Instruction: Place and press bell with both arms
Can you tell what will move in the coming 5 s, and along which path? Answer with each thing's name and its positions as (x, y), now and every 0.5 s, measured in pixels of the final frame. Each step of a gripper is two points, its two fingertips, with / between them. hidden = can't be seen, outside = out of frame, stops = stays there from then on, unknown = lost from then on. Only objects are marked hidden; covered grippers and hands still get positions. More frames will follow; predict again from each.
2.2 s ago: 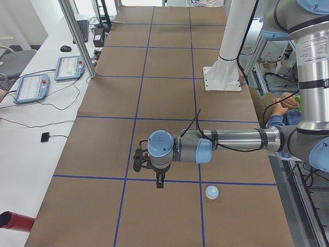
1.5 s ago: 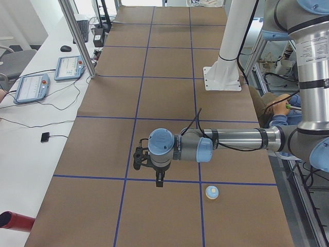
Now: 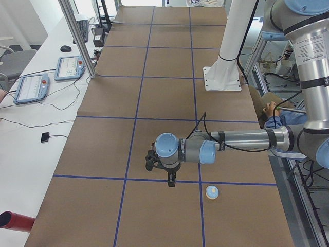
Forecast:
small blue bell: (212, 192) (212, 192) (212, 192) (212, 192) (212, 192) (212, 192) (212, 192) (212, 192) (213, 192) (213, 191) (214, 183)
robot's left gripper: (175, 182)/(177, 165) (197, 196)/(198, 178) (206, 201)/(206, 183) (209, 197)/(210, 180) (212, 197)/(213, 181) (212, 202)/(213, 185) (210, 201)/(211, 184) (209, 200)/(210, 184) (211, 200)/(212, 184) (212, 198)/(213, 186) (215, 191)/(216, 179)

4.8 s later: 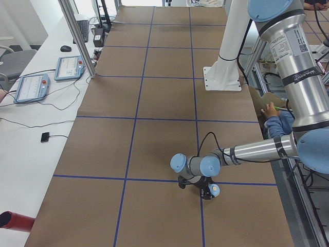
small blue bell: (213, 190) (215, 175) (202, 154) (182, 124) (162, 92) (156, 79) (159, 76) stops
robot's left gripper: (213, 196)/(214, 184) (214, 181)/(214, 169) (192, 149)/(194, 139) (167, 116)/(168, 109) (158, 90)/(158, 84) (157, 83)/(156, 78) (160, 80)/(159, 75) (161, 78)/(160, 73) stops

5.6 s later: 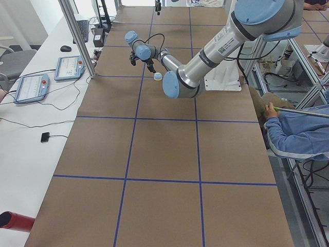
robot's left gripper: (155, 73)/(153, 65) (157, 89)/(156, 78) (156, 113)/(158, 100) (158, 126)/(160, 112) (159, 128)/(161, 114) (159, 129)/(161, 114) (159, 129)/(161, 115) (159, 129)/(161, 115) (159, 129)/(161, 115) (156, 133)/(159, 118) (155, 153)/(160, 137)
robot's right gripper: (158, 16)/(156, 13) (153, 33)/(152, 29) (159, 53)/(159, 50) (160, 65)/(160, 65) (158, 70)/(158, 70) (157, 73)/(157, 73) (158, 74)/(158, 74) (158, 72)/(158, 72) (159, 59)/(159, 59) (161, 39)/(161, 37) (164, 18)/(163, 14)

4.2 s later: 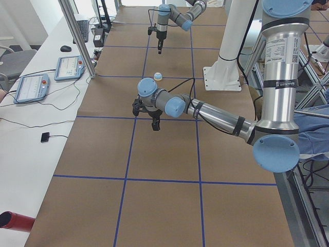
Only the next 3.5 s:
robot's left gripper: (158, 129)/(160, 115) (155, 140)/(159, 125) (155, 162)/(160, 145) (155, 179)/(160, 161) (158, 184)/(160, 165) (159, 184)/(161, 165) (165, 183)/(167, 164) (169, 184)/(170, 164)
robot's right gripper: (160, 51)/(160, 51) (161, 30)/(161, 27) (167, 12)/(165, 8) (170, 7)/(169, 3) stops

